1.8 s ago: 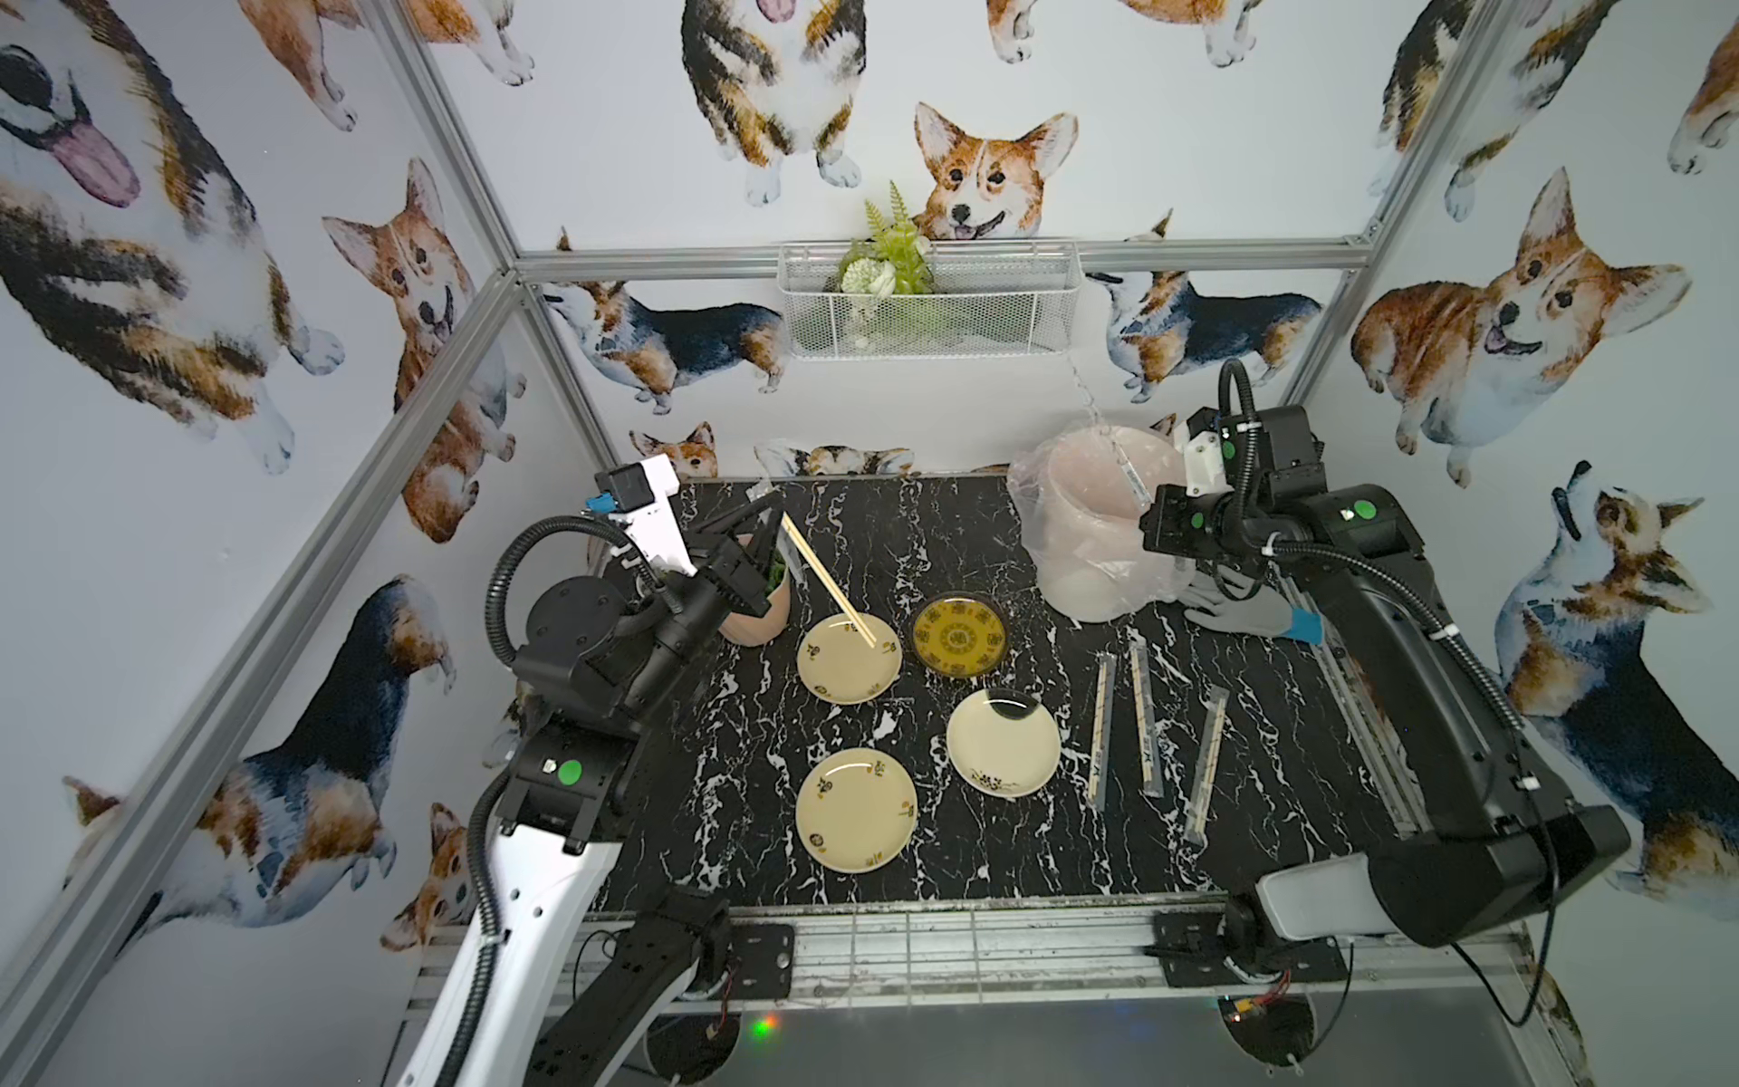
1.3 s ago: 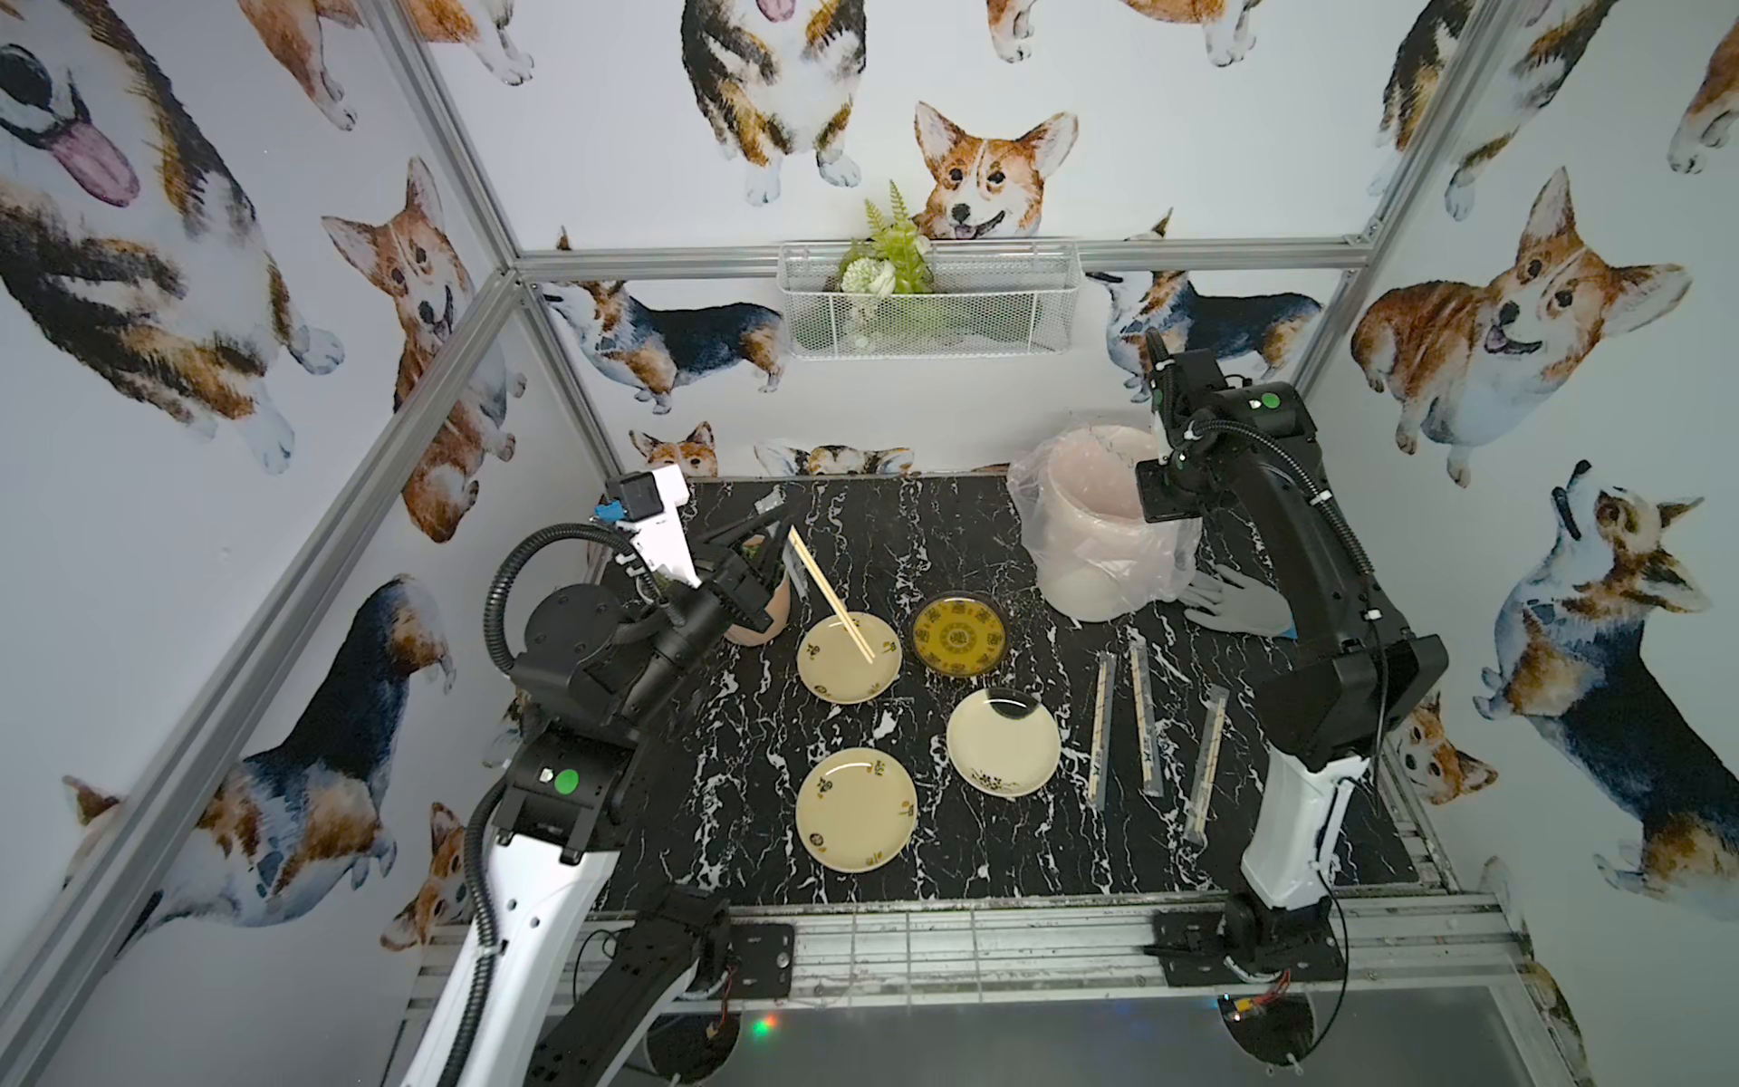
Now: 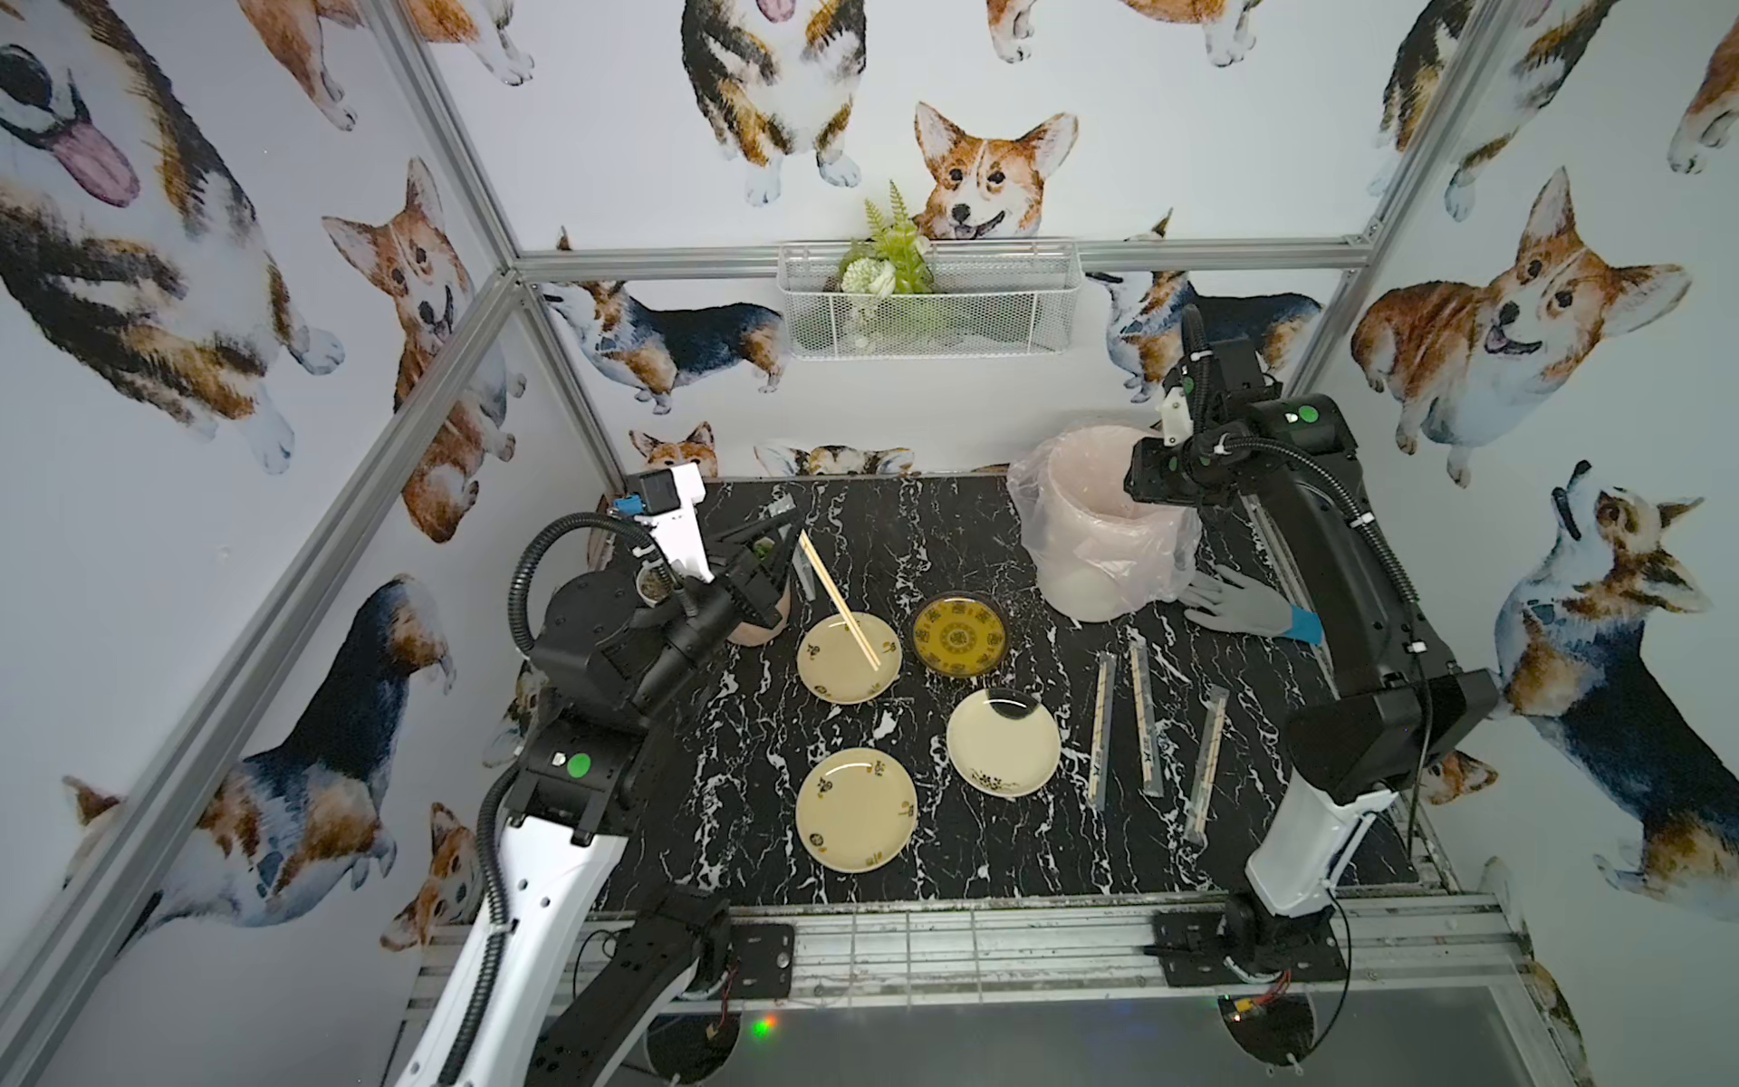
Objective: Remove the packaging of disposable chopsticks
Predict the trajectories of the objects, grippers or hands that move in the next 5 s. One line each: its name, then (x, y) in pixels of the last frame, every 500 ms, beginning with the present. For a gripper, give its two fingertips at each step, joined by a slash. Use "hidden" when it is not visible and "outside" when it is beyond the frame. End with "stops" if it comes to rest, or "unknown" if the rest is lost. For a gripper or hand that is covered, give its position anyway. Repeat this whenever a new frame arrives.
bare wooden chopsticks: (840, 601) (847, 601) (854, 601) (859, 606) (894, 603) (910, 611) (910, 617) (907, 615) (879, 645) (859, 666) (861, 666)
left gripper: (793, 511)/(802, 519) (803, 511)/(809, 519) (809, 511)/(817, 519) (818, 514)/(823, 522) (859, 511)/(864, 519) (878, 514)/(883, 522) (878, 514)/(883, 522) (839, 534)/(844, 544) (790, 593)/(795, 601) stops
right gripper: (1128, 465)/(1128, 489) (1143, 492)/(1143, 516) (1147, 524)/(1147, 544) (1122, 522)/(1133, 535) (1043, 543)/(1046, 552) (899, 584)/(902, 598) (888, 595)/(891, 603) (891, 602)/(895, 610) (866, 631)/(871, 640) (848, 649)/(853, 658) (848, 652)/(856, 660)

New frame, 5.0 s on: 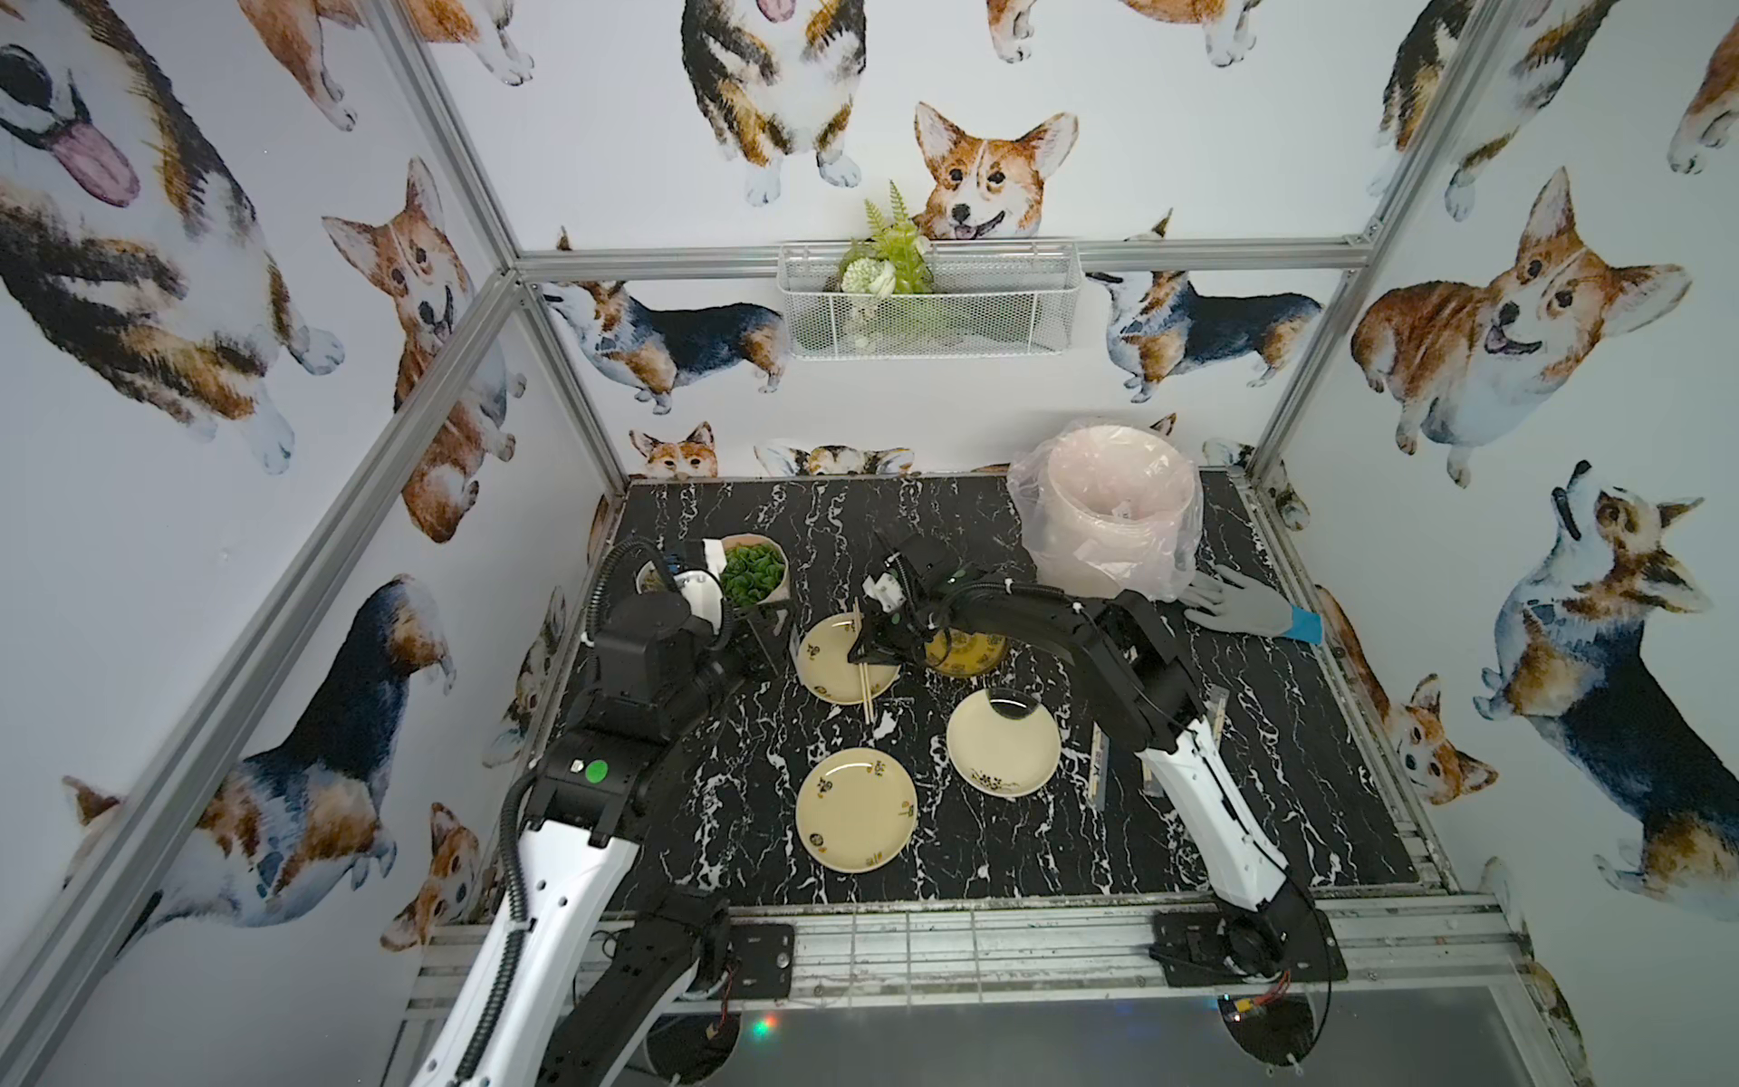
right gripper: (848, 652)/(856, 660) (851, 641)/(861, 652) (851, 618)/(861, 633) (855, 601)/(866, 623) (825, 593)/(831, 612) (818, 603)/(824, 619) (817, 609)/(822, 624) (805, 609)/(811, 625) (802, 617)/(807, 630) stops

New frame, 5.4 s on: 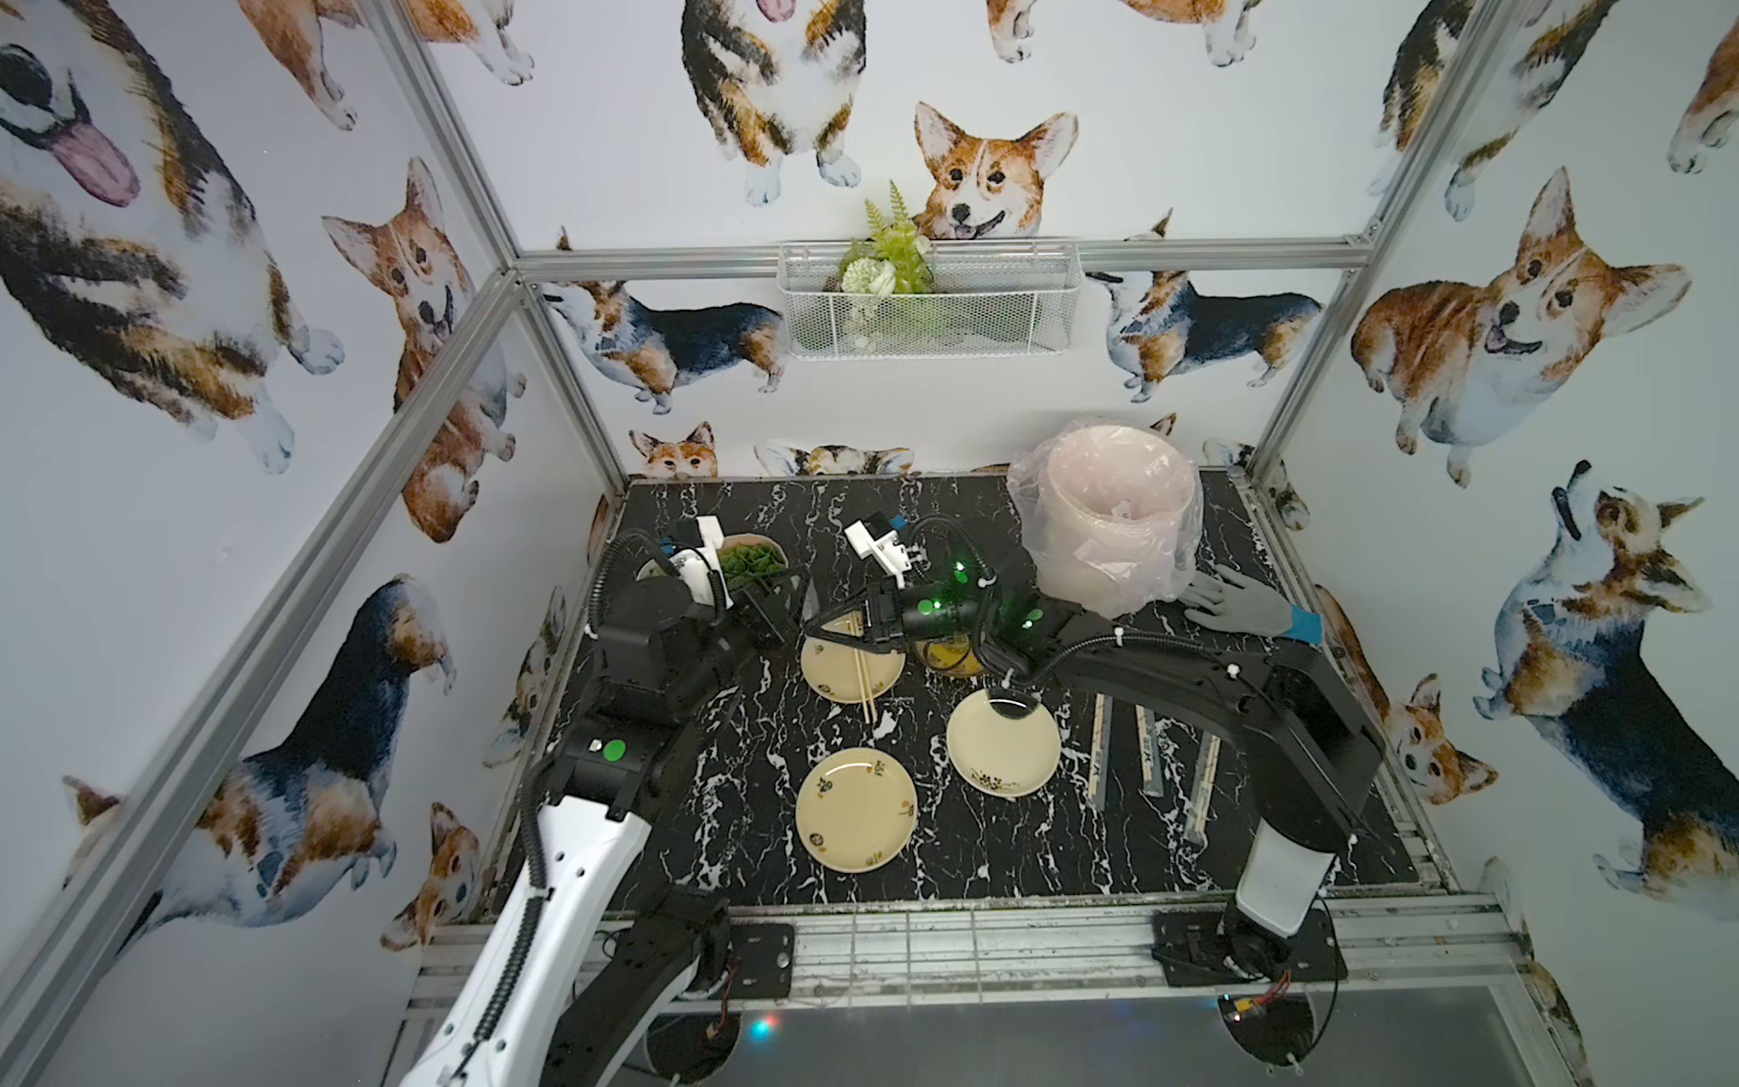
right gripper: (802, 625)/(807, 633) (1016, 521)/(1019, 529) (1101, 481)/(1104, 494) (1119, 488)/(1121, 502) (1135, 509)/(1137, 523) (1129, 487)/(1132, 505) (1123, 461)/(1125, 485) (1140, 483)/(1142, 507) (1166, 501)/(1169, 526) (1172, 577)/(1178, 598) (1153, 666)/(1168, 681)

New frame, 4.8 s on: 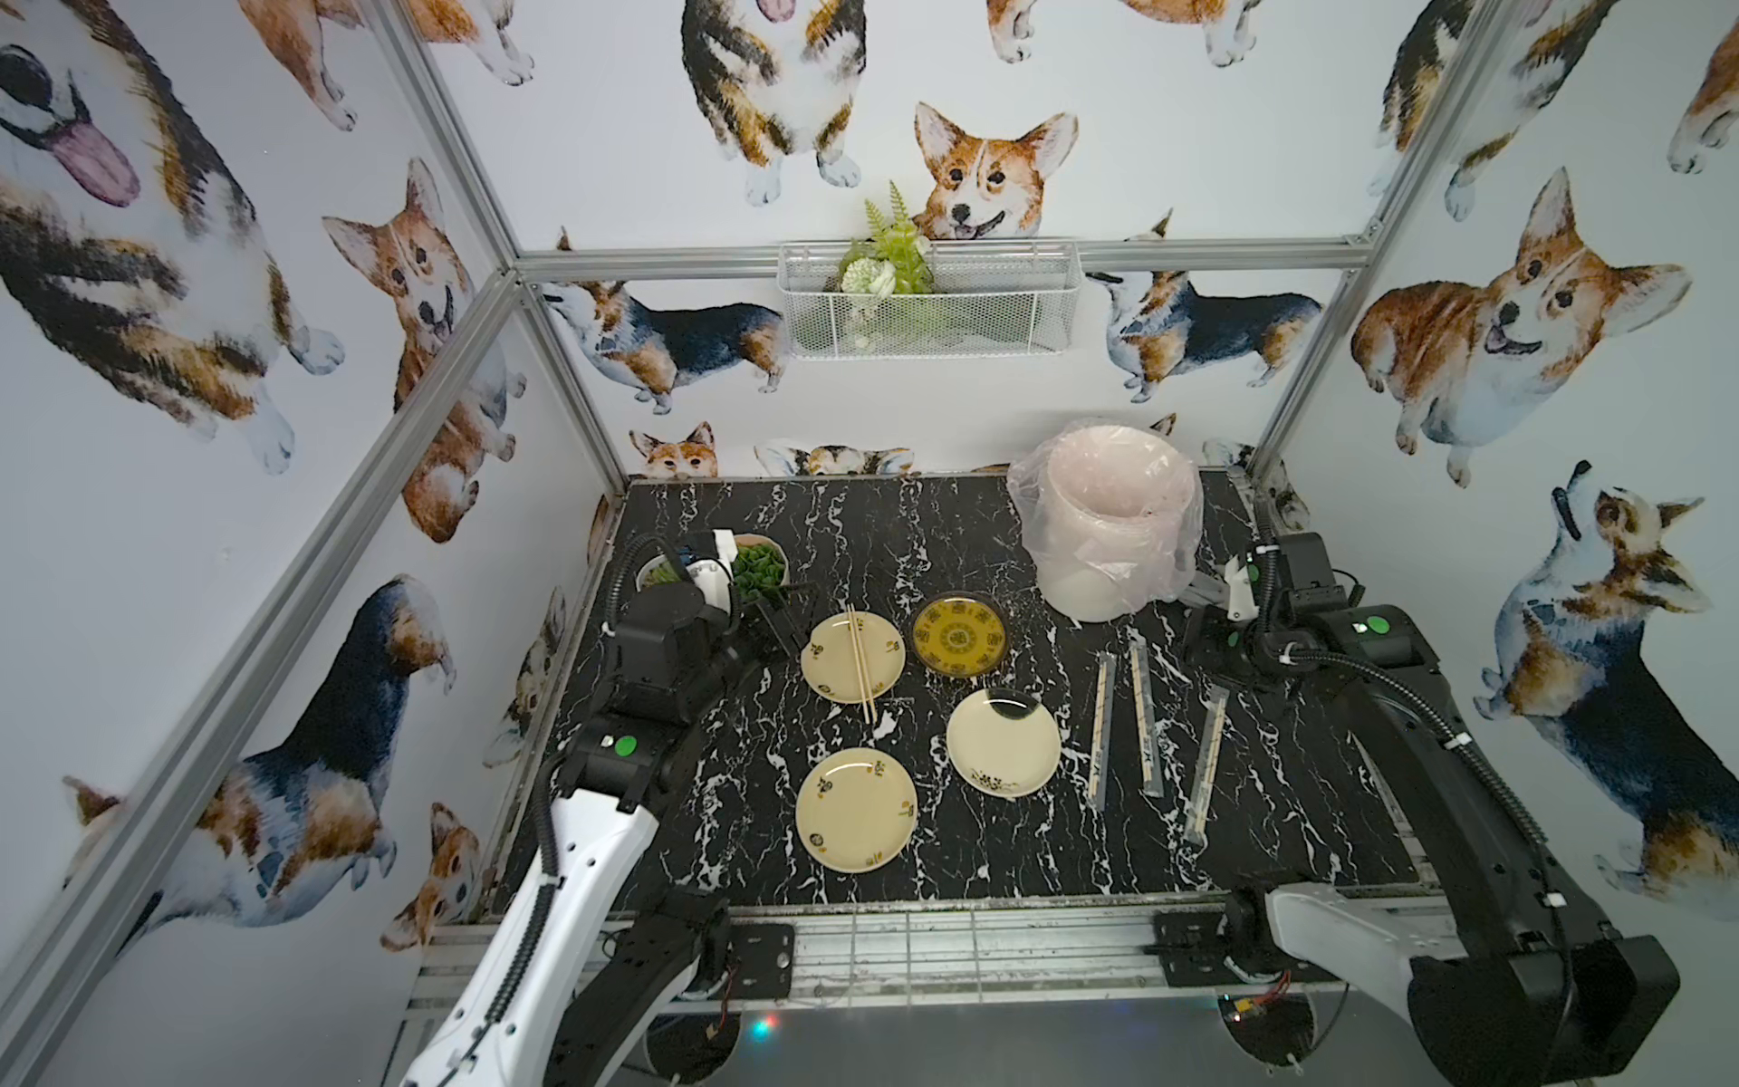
plastic-wrapped chopsticks: (1144, 715) (1144, 715) (1150, 715) (1155, 715) (1155, 716) (1155, 717) (1100, 688) (1014, 641) (988, 628) (962, 614) (948, 605)
left gripper: (796, 584)/(804, 598) (810, 586)/(815, 598) (810, 584)/(815, 595) (811, 581)/(817, 592) (821, 575)/(828, 586) (834, 567)/(843, 578) (895, 565)/(902, 584) (965, 575)/(970, 601) (967, 571)/(971, 590) (970, 566)/(973, 578) (962, 559)/(965, 570)
right gripper: (1171, 641)/(1179, 660) (1140, 684)/(1159, 696) (1140, 699)/(1156, 707) (1147, 708)/(1157, 713) (1145, 716)/(1154, 723) (1145, 721)/(1152, 730) (1092, 692)/(1098, 703) (1005, 654)/(1010, 665) (973, 648)/(977, 659) (941, 642)/(944, 653) (933, 643)/(935, 654)

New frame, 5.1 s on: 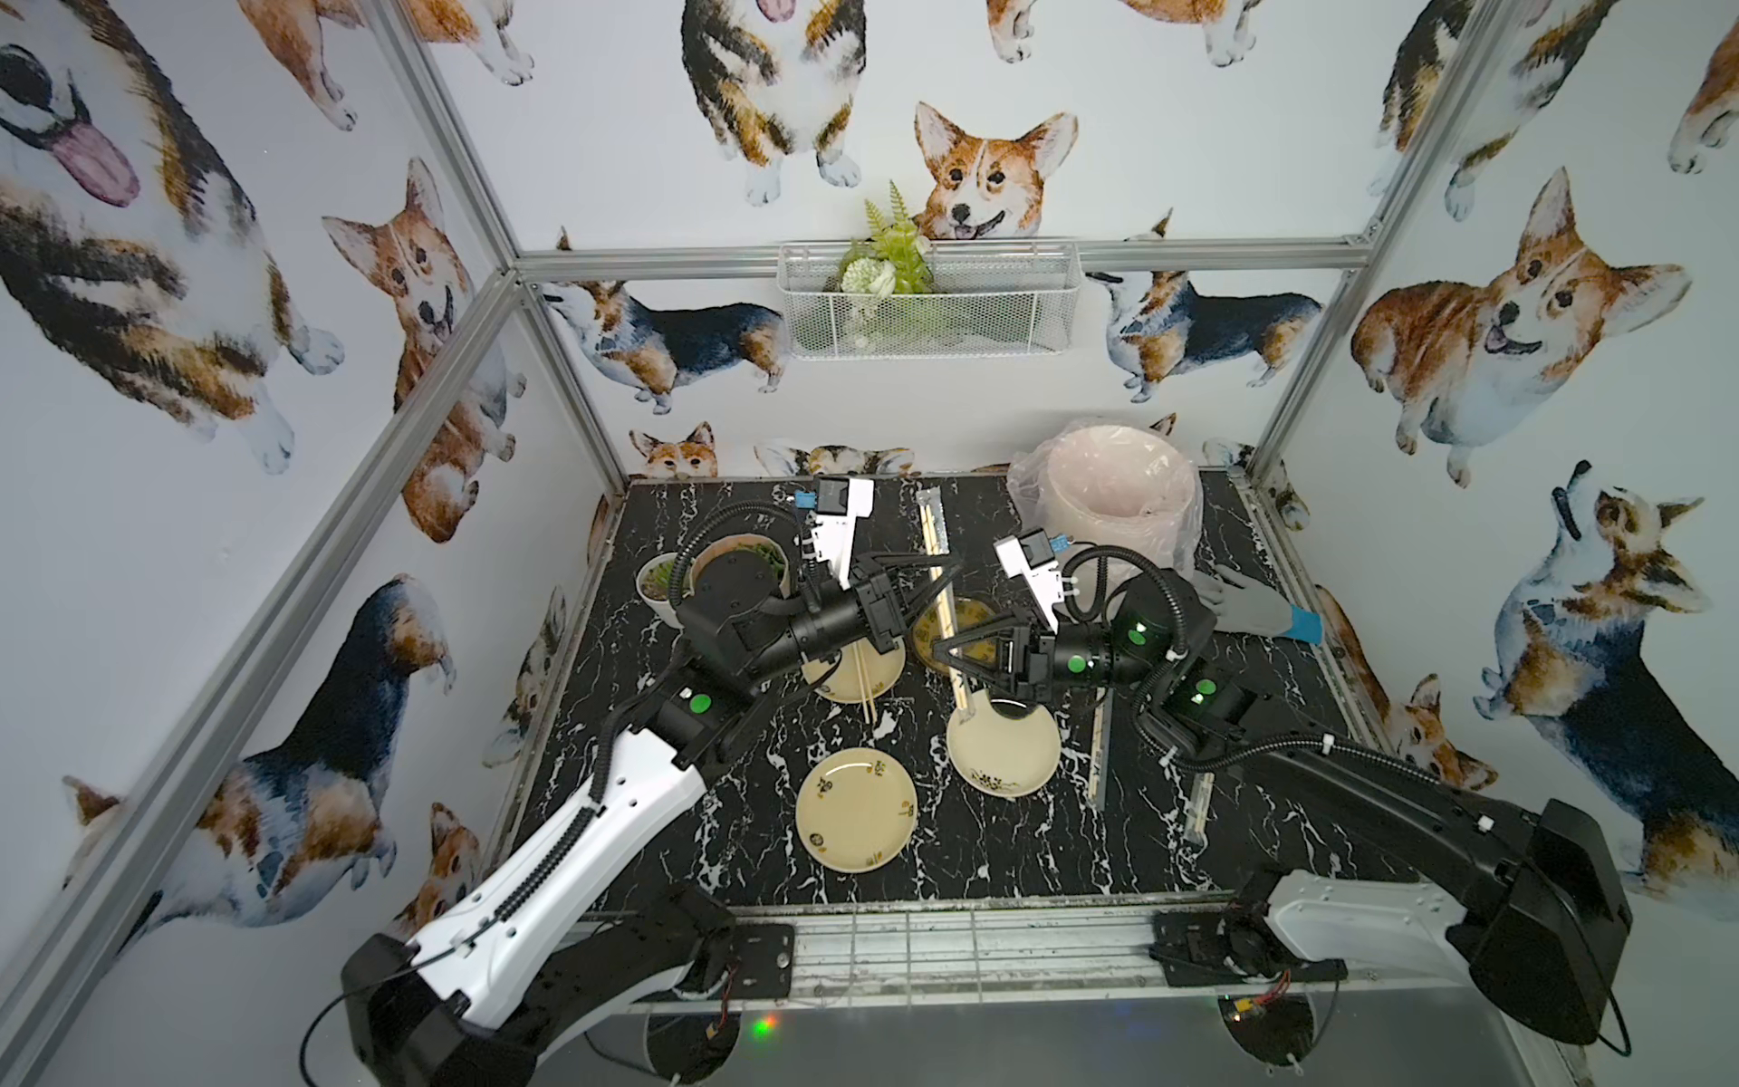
plastic-wrapped chopsticks: (945, 603) (943, 601) (952, 608) (961, 628) (960, 638) (961, 650) (963, 659) (965, 660) (953, 656) (937, 638) (945, 629)
left gripper: (959, 557)/(962, 568) (957, 555)/(960, 566) (928, 543)/(940, 561) (893, 524)/(912, 546) (907, 531)/(922, 551) (916, 537)/(926, 553) (916, 539)/(924, 553) (918, 545)/(924, 554) (900, 542)/(905, 550) (871, 529)/(876, 537) (840, 527)/(853, 541)
right gripper: (932, 644)/(935, 655) (927, 646)/(930, 657) (941, 651)/(943, 662) (950, 673)/(953, 684) (949, 684)/(952, 695) (953, 695)/(955, 706) (956, 701)/(959, 712) (956, 701)/(959, 712) (947, 694)/(950, 705) (931, 672)/(934, 680) (940, 663)/(943, 672)

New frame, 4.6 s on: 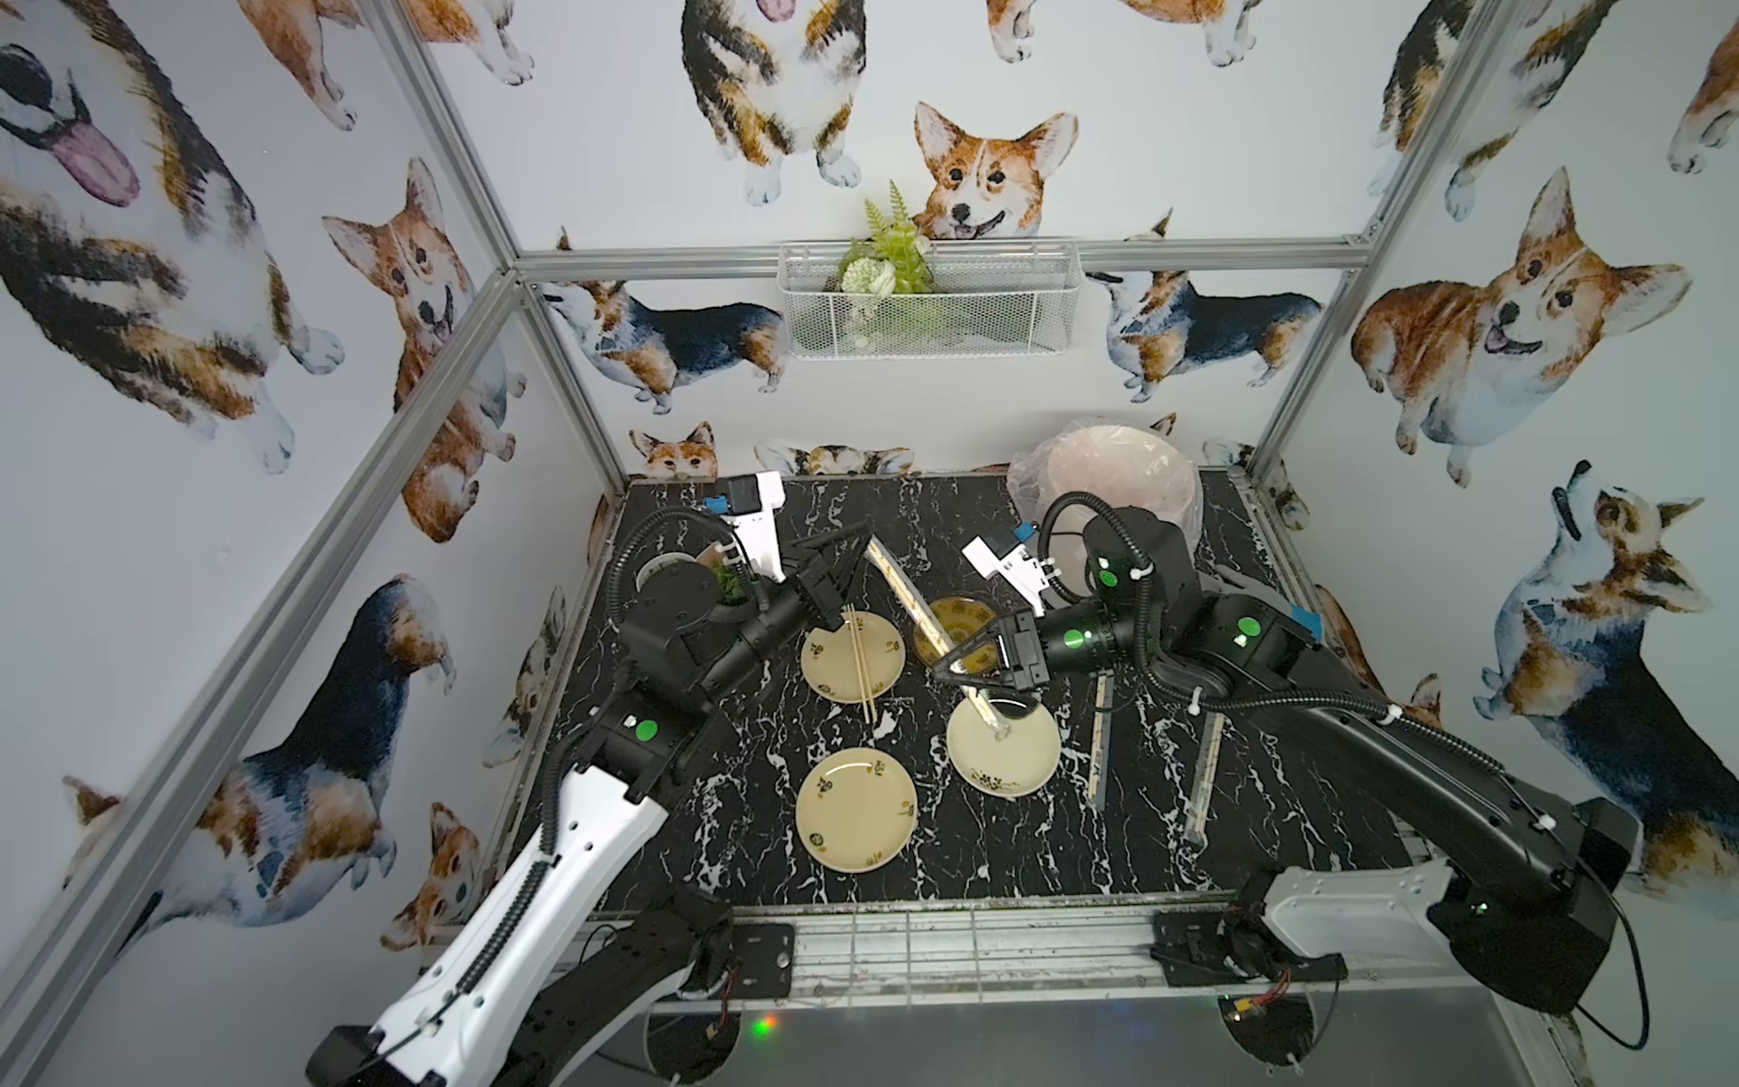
plastic-wrapped chopsticks: (935, 636) (947, 628) (959, 621) (960, 626) (957, 626) (956, 625) (956, 625) (956, 625) (956, 631) (954, 646) (962, 663)
left gripper: (867, 527)/(872, 535) (836, 527)/(850, 542) (805, 527)/(828, 548) (877, 525)/(891, 542) (912, 538)/(921, 549) (890, 539)/(902, 556) (903, 536)/(914, 553) (908, 535)/(918, 552) (912, 545)/(920, 560) (922, 564)/(928, 576) (935, 581)/(938, 592)
right gripper: (929, 669)/(932, 677) (942, 662)/(944, 672) (954, 656)/(957, 667) (952, 670)/(955, 681) (947, 670)/(949, 680) (945, 669)/(948, 679) (941, 669)/(944, 679) (940, 669)/(943, 679) (942, 658)/(946, 672) (949, 608)/(962, 637) (947, 596)/(954, 613)

